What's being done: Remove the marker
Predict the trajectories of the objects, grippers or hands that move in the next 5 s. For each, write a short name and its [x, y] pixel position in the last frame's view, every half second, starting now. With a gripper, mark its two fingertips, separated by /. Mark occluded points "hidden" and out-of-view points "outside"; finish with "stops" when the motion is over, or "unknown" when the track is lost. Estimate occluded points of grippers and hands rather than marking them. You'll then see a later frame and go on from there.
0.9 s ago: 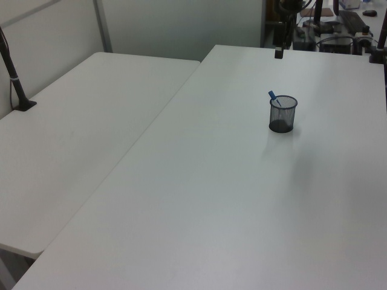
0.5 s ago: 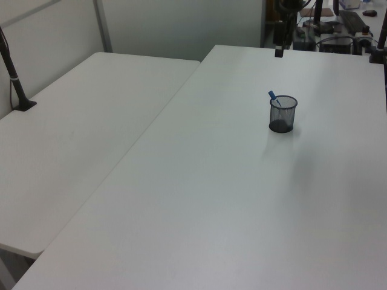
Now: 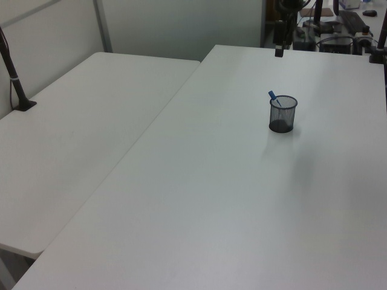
blue and white marker: [281, 109] [281, 109] [281, 109] [281, 109] [281, 109] [281, 109] [281, 109] [280, 108] [279, 96] [281, 77] [281, 109]
gripper: [287, 45]/[279, 56] [288, 45]/[279, 56] [292, 41]/[283, 51] [285, 50]/[276, 60] [281, 69]/[274, 78] [277, 84]/[272, 92] [274, 92]/[270, 99] [271, 96]/[269, 98] [270, 84]/[268, 86] [272, 59]/[271, 61] [268, 92]/[267, 94]

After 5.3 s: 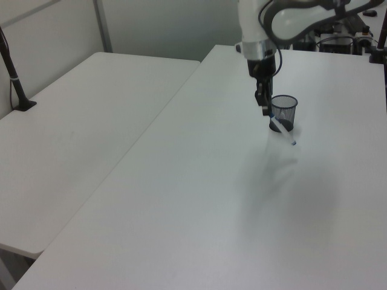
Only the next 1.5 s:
blue and white marker: [281, 126] [270, 148] [257, 170] [253, 184]
gripper: [268, 112]/[267, 114] [259, 126]/[257, 130] [256, 117]/[249, 129] [274, 68]/[265, 82]

